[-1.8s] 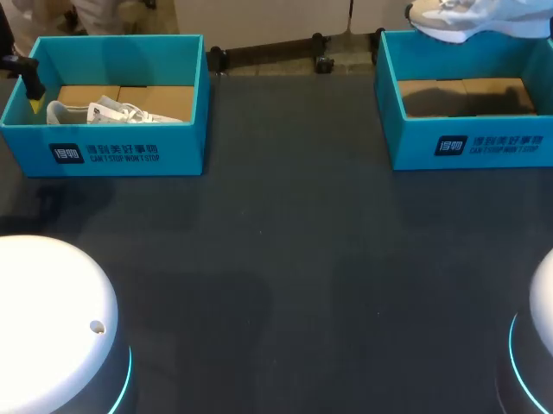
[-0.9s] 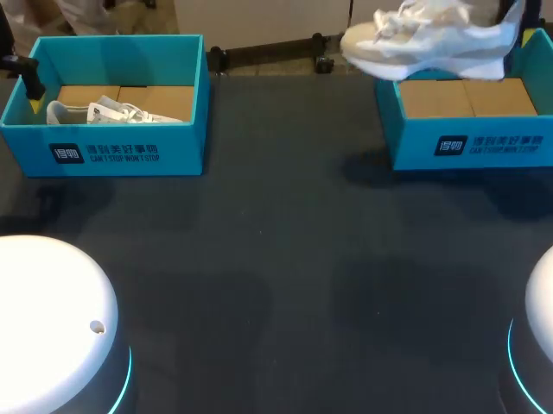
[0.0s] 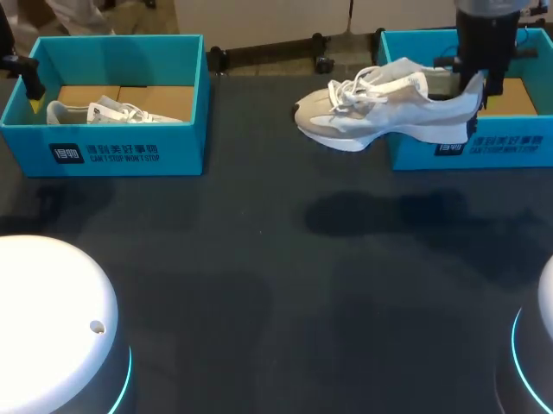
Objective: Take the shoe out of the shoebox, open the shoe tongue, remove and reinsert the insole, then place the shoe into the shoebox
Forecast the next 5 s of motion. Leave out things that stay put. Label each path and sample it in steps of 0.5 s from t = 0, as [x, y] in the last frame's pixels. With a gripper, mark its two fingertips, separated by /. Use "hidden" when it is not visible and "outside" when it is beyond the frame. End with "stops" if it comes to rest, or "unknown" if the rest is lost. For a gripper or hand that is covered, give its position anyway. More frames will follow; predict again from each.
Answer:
white and beige sneaker: [391, 108] [388, 121] [359, 199] [349, 220] [339, 242] [323, 262] [304, 272] [295, 279] [293, 284] stops
robot's right gripper: [472, 109]/[482, 108] [469, 125]/[479, 124] [440, 203]/[449, 203] [436, 217]/[446, 217] [426, 241]/[436, 241] [409, 268]/[417, 268] [383, 275]/[392, 275] [373, 286]/[382, 286] [372, 289]/[381, 288] [360, 288]/[381, 288] [345, 270]/[395, 268]

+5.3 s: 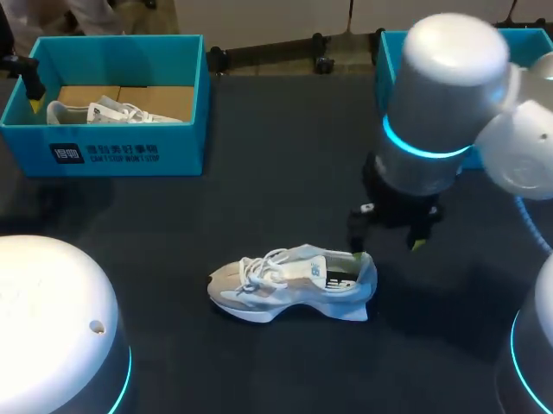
robot's right gripper: [358, 257]/[406, 248] [379, 248]/[413, 227] [398, 253]/[417, 230] [423, 262]/[427, 232] [428, 269]/[432, 237] [426, 293]/[429, 257] [414, 301]/[416, 265] [403, 303]/[404, 264] [392, 305]/[394, 266] [376, 308]/[379, 268] [365, 310]/[369, 270]

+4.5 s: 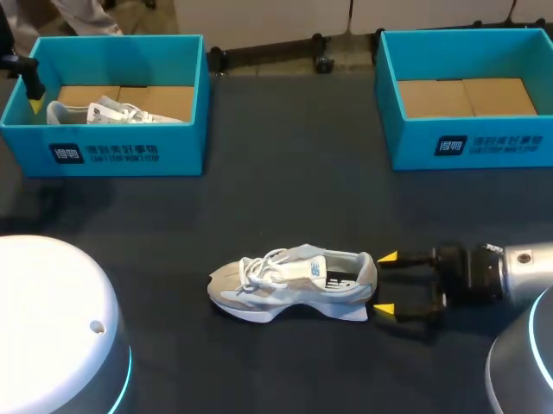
robot's left gripper: [35, 109]/outside [35, 109]/outside [35, 109]/outside [35, 109]/outside [35, 109]/outside [35, 109]/outside [35, 109]/outside [53, 124]/[0, 126] [90, 135]/[40, 152] [87, 134]/[51, 165] [102, 145]/[88, 180]
robot's right gripper: [376, 308]/[379, 268] [365, 310]/[369, 270] [354, 308]/[359, 268] [347, 308]/[351, 268] [344, 310]/[347, 270] stops

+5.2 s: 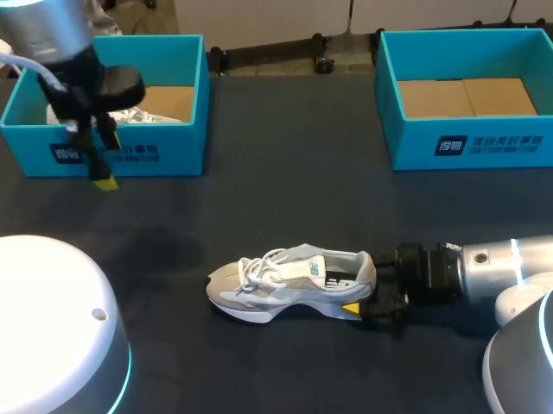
robot's left gripper: [115, 153]/[113, 187] [123, 164]/[142, 189] [138, 189]/[177, 205] [183, 212]/[231, 219] [194, 210]/[243, 218] [232, 212]/[283, 218] [262, 235]/[312, 244] [279, 245]/[328, 255] [290, 255]/[336, 267] [289, 263]/[326, 274] [286, 266]/[316, 275]

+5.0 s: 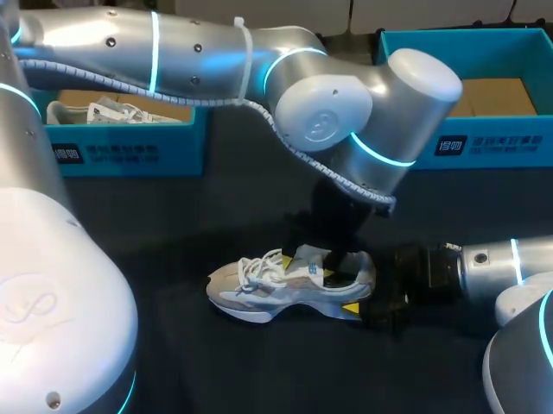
robot's left gripper: [286, 266]/[316, 275] [287, 264]/[309, 271] [287, 259]/[300, 262] [276, 253]/[279, 254] [236, 249]/[238, 250] [218, 269]/[222, 269] [210, 245]/[235, 243] [235, 223]/[250, 224] [266, 210]/[266, 210] [283, 219]/[283, 219] [314, 229]/[314, 229]

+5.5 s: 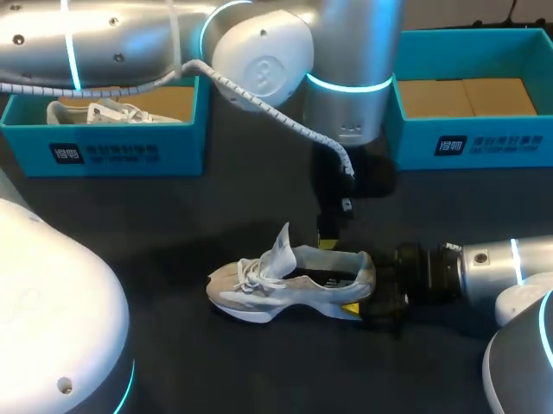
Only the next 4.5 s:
robot's left gripper: [326, 247]/[326, 247] [320, 250]/[320, 251] [327, 271]/[327, 271] [325, 284]/[326, 285] [311, 294]/[311, 295] [304, 291]/[305, 302] [306, 287]/[308, 303] [306, 282]/[309, 297] [306, 281]/[308, 296] [305, 275]/[307, 289]

